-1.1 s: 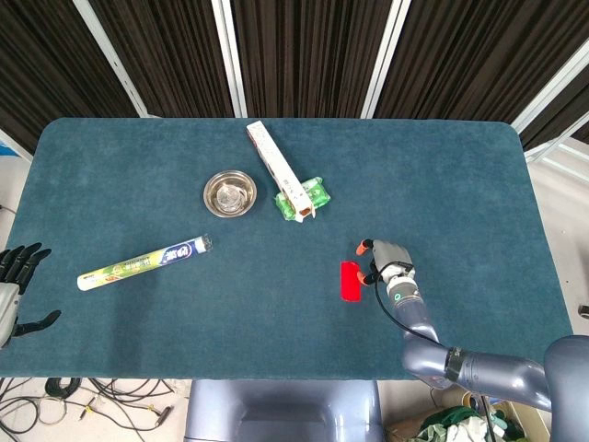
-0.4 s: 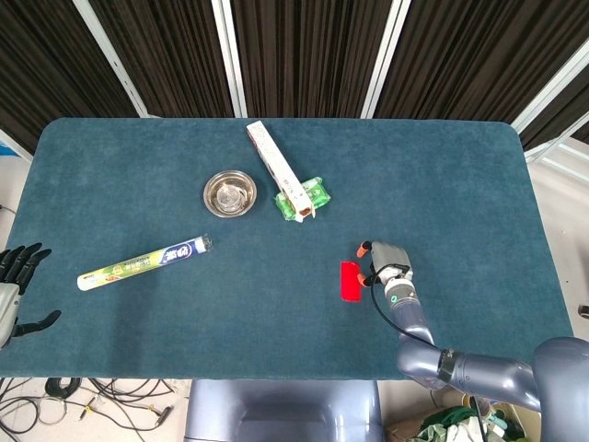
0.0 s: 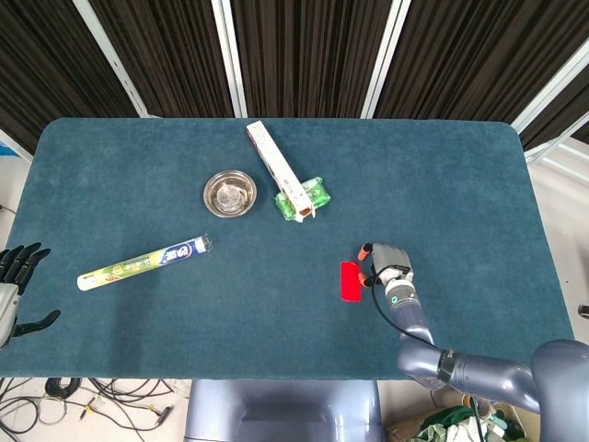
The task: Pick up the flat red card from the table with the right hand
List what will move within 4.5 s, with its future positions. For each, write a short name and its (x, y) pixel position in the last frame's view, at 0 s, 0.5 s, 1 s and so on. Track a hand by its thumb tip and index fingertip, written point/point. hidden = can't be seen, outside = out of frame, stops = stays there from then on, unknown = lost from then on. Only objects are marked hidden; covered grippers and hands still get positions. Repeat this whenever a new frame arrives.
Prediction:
right robot hand: (360, 274)/(360, 259) (357, 277)/(357, 262) (353, 276)/(353, 262) (352, 278)/(351, 266) (352, 271)/(353, 263) (353, 269)/(354, 262) (352, 270)/(353, 267) (352, 270)/(354, 268) (345, 285)/(347, 282) (356, 276)/(357, 274)

